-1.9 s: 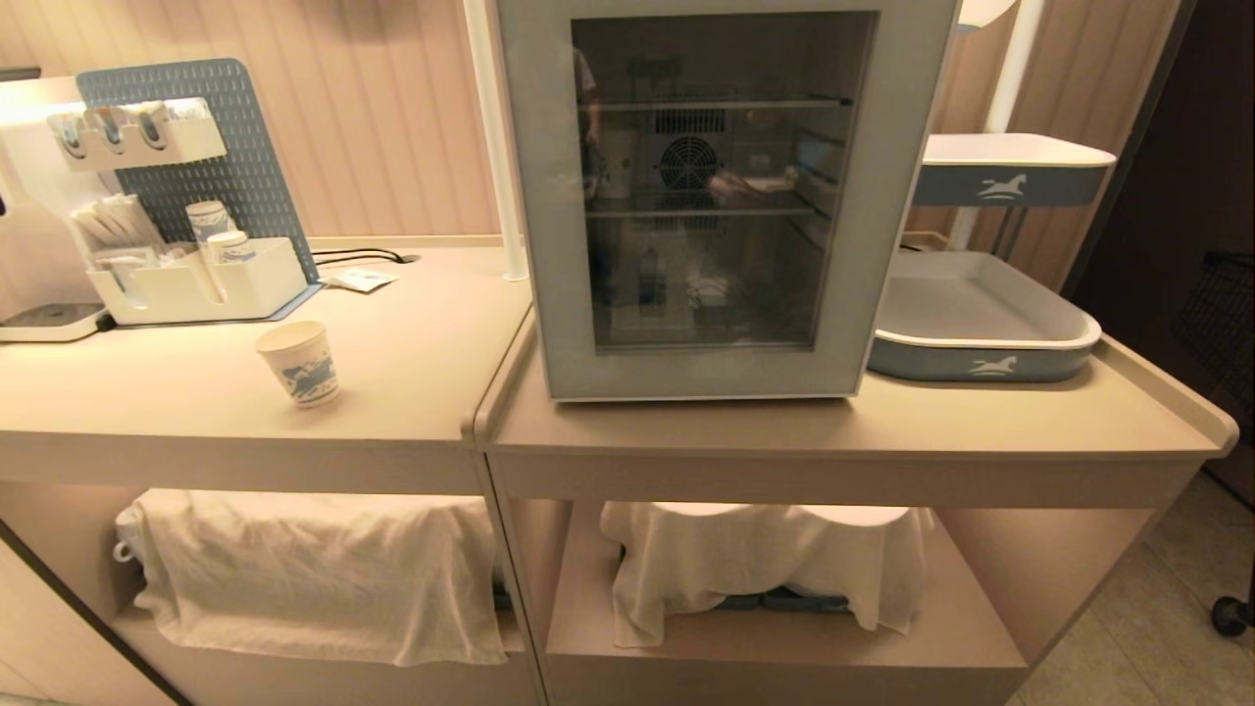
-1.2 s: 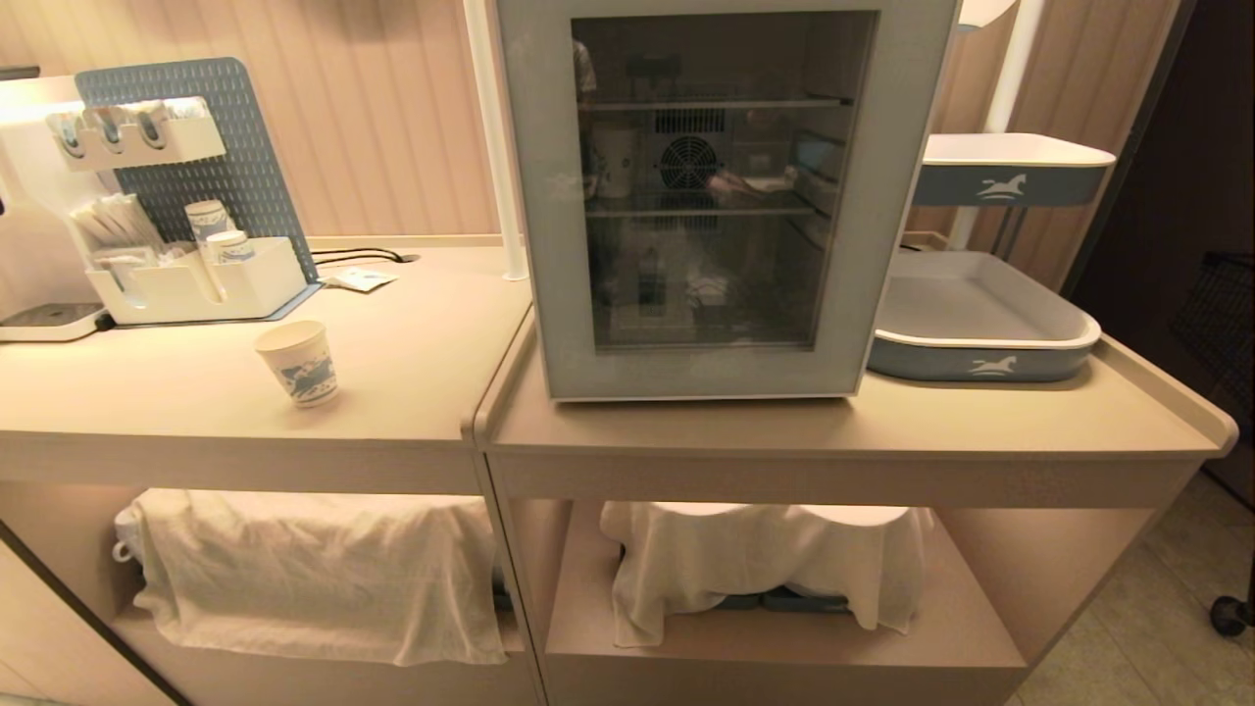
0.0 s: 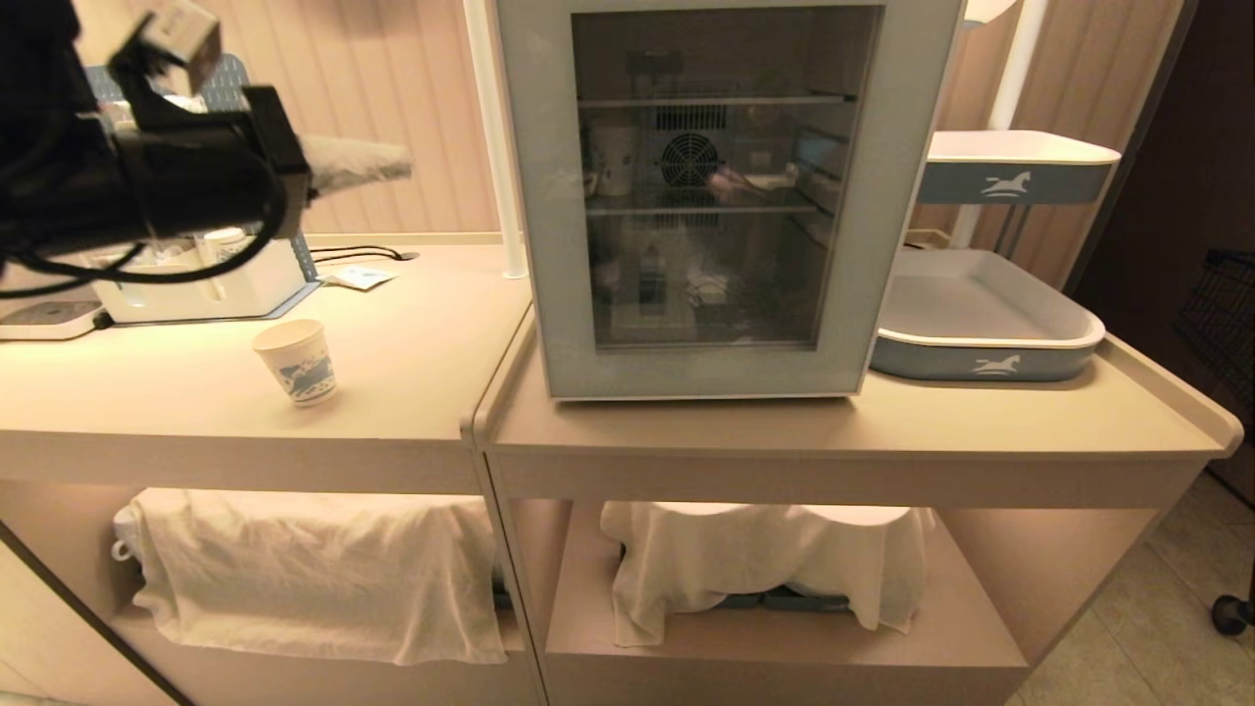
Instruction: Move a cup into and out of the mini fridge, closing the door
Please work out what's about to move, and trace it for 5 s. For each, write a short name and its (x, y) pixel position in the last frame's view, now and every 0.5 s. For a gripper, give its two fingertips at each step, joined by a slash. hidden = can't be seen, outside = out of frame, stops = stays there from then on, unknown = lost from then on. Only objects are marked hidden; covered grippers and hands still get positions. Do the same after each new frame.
robot's left gripper: (409, 144)/(410, 142) (467, 224)/(469, 223) (502, 264)/(503, 263) (504, 268)/(506, 268) (502, 207)/(504, 206) (496, 213)/(502, 214) (482, 225)/(512, 229) (481, 222)/(520, 227) (500, 225)/(541, 232) (532, 243)/(575, 251) (532, 235)/(577, 242)

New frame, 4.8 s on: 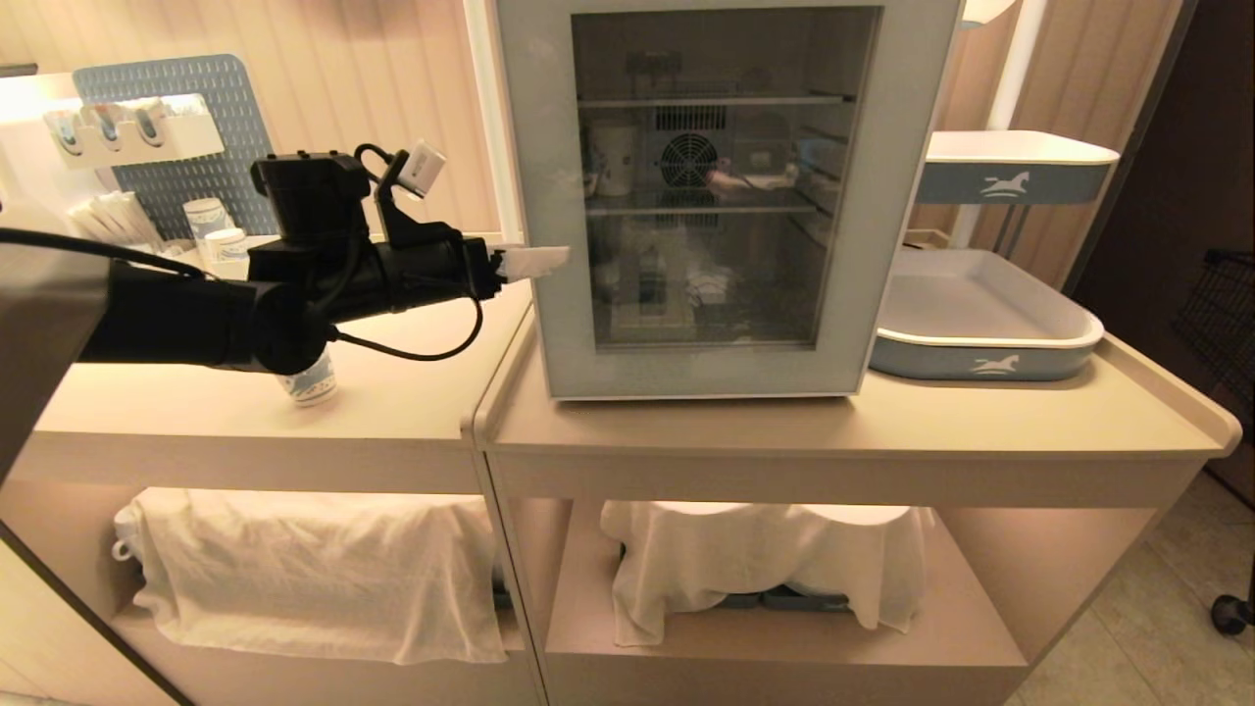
robot's left gripper: (532, 241)/(576, 248) (532, 229)/(577, 236) (537, 209)/(583, 216) (541, 203)/(589, 210) (544, 209)/(593, 217) (540, 223)/(587, 231) (534, 226)/(583, 232) (519, 236)/(568, 247) (481, 260)/(529, 278) (413, 240)/(444, 250) (432, 236)/(435, 238)

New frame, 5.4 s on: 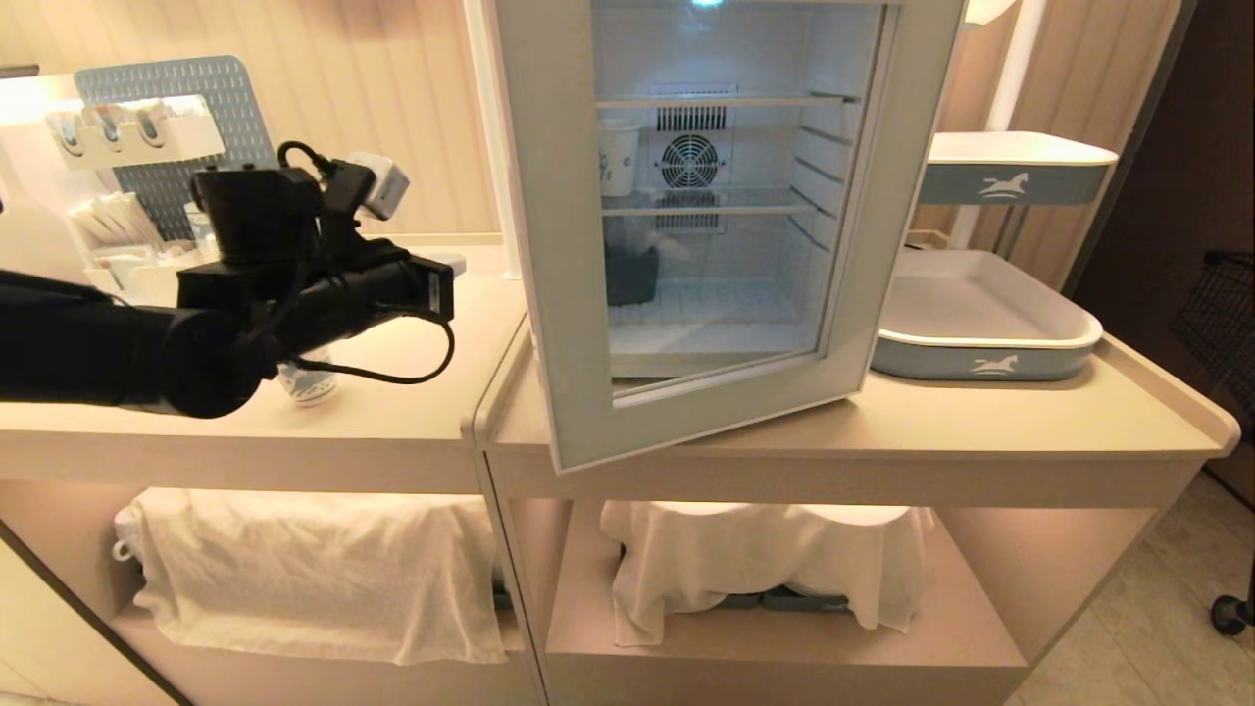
glass mini fridge door: (720, 208) (720, 208) (720, 208) (728, 217) (765, 247) (922, 294) (1065, 318) (1096, 318) stops
robot's left gripper: (466, 254)/(469, 255) (500, 236)/(504, 237) (544, 238)/(547, 239) (563, 217)/(567, 218) (639, 218)/(643, 218) (829, 248)/(835, 249) (940, 299)/(949, 300) (887, 317)/(895, 319) (538, 305)/(542, 306) (326, 433)/(330, 434) (102, 680)/(108, 681)

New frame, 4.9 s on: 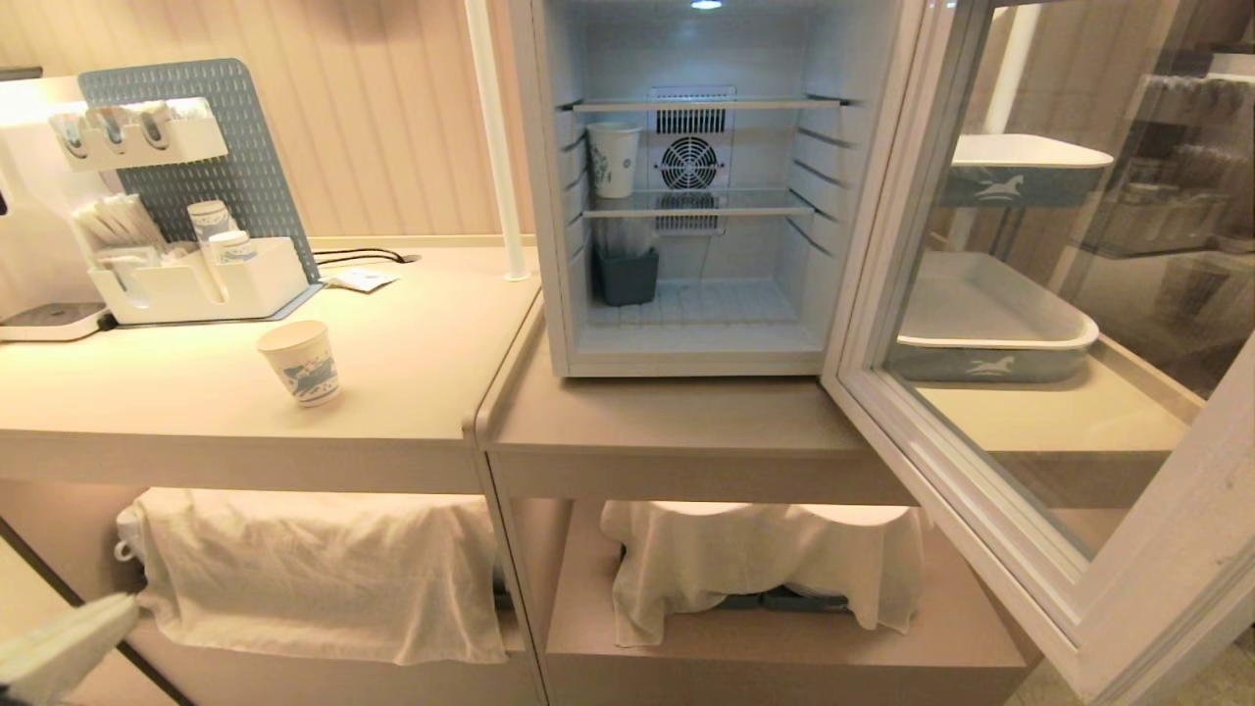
glass mini fridge door: (1098, 318) (1098, 318) (1098, 318) (1097, 318) (1087, 309) (1032, 255) (1043, 252) (1084, 250) (1145, 246) (1185, 249) (1203, 265)
white paper cup with blue print: (300, 363) (300, 363) (300, 363) (301, 363) (307, 359) (337, 335) (343, 333) (377, 333) (443, 333) (511, 331) (581, 329)
robot's left gripper: (126, 598)/(131, 599) outside outside stops

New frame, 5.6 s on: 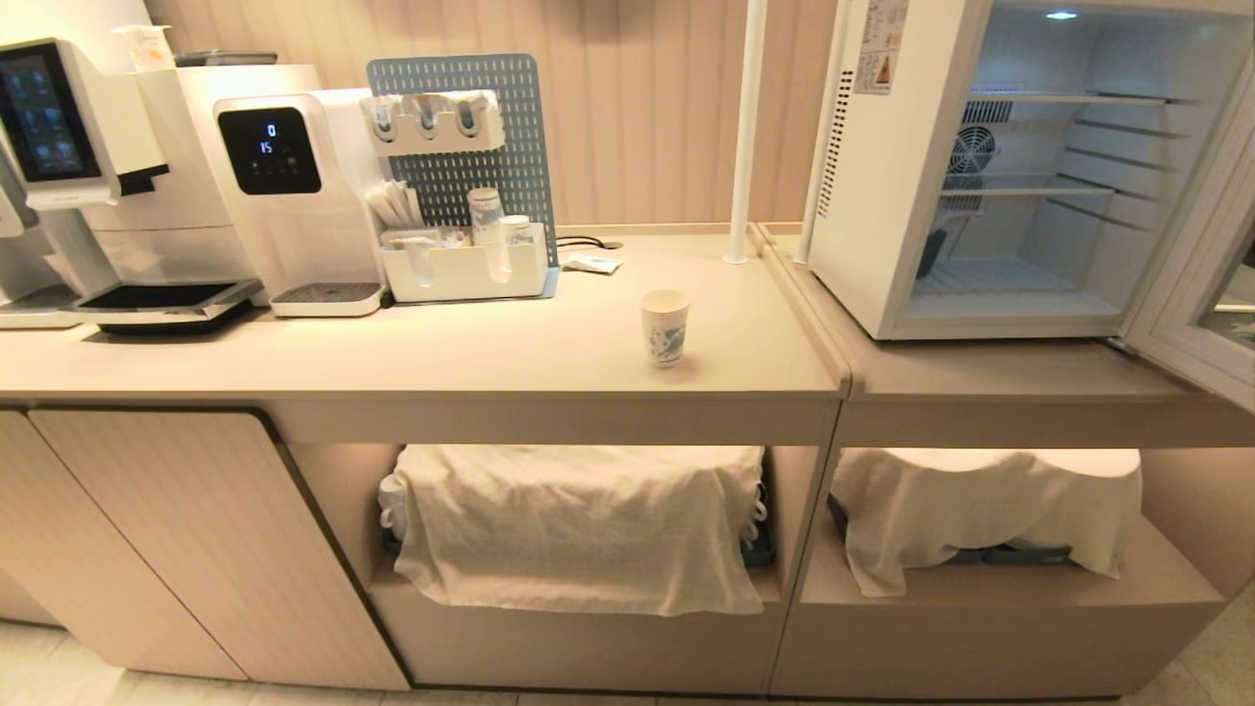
glass mini fridge door: (1226, 284) (1236, 305) (1249, 324) hidden hidden hidden hidden hidden hidden hidden hidden
white paper cup with blue print: (665, 328) (736, 325) (804, 324) (822, 339) (840, 355) stops
robot's right gripper: outside outside outside outside outside outside outside outside (1035, 321)/(1038, 322) (917, 371)/(919, 371) (877, 390)/(883, 389)

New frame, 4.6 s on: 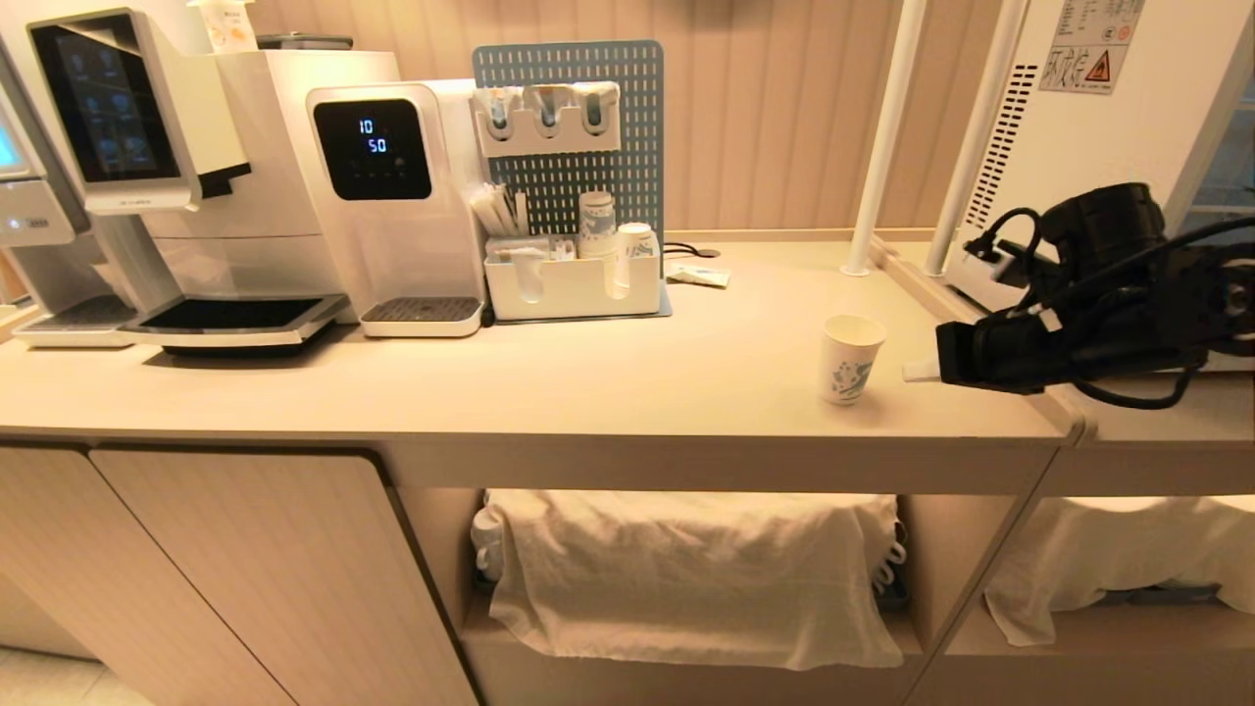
white paper cup with blue print: (847, 361) (847, 361) (847, 361) (847, 361) (847, 361) (847, 360) (847, 359) (860, 349) (875, 337) (1022, 386) (1204, 508)
robot's right gripper: (903, 369)/(905, 369) (867, 388)/(884, 386) (852, 397)/(898, 391) (830, 377)/(887, 367) (815, 379)/(874, 368) (803, 375)/(862, 363) (801, 370)/(855, 357) (814, 370)/(843, 363) (832, 351)/(863, 343) (946, 374)/(988, 364) (1194, 634)/(1249, 609)

